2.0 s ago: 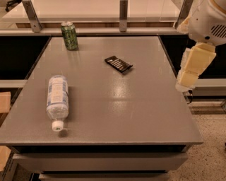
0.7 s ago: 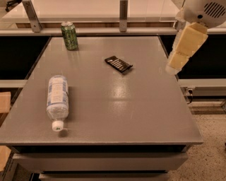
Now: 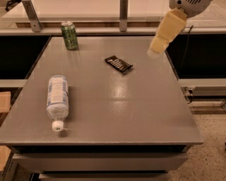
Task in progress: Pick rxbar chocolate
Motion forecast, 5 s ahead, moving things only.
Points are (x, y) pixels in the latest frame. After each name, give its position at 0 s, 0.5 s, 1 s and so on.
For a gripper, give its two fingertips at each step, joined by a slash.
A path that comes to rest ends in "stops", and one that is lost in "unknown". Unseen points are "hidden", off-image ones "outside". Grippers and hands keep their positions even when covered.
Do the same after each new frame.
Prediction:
robot gripper: (153, 56)/(174, 8) (138, 50)/(167, 10) (125, 47)/(161, 17) (121, 51)/(160, 24) (118, 55)/(158, 31) (114, 58)/(156, 36) (111, 56)/(152, 34) (106, 58)/(145, 36) (102, 60)/(138, 37) (99, 61)/(133, 38) (97, 59)/(131, 38)

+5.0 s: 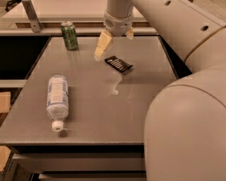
robot gripper: (97, 59)/(131, 38) (100, 57)/(135, 40) (100, 61)/(136, 45) (100, 67)/(135, 51) (99, 70)/(134, 53) (99, 70)/(132, 53) (100, 71)/(133, 54) (105, 71)/(133, 56) (108, 70)/(131, 58) (112, 68)/(125, 59) (112, 67)/(123, 60)

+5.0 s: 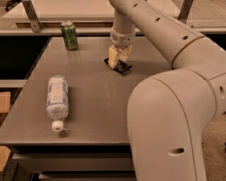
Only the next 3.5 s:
black chocolate rxbar: (118, 65) (117, 64) (117, 62) (119, 59) (122, 55) (122, 51) (122, 47) (119, 44)
robot gripper: (112, 67)/(123, 60) (111, 66)/(122, 60) (111, 65)/(122, 58) (113, 62)/(124, 55) (115, 58)/(127, 51) (116, 54)/(127, 47) (116, 50)/(127, 43) (113, 47)/(125, 40)

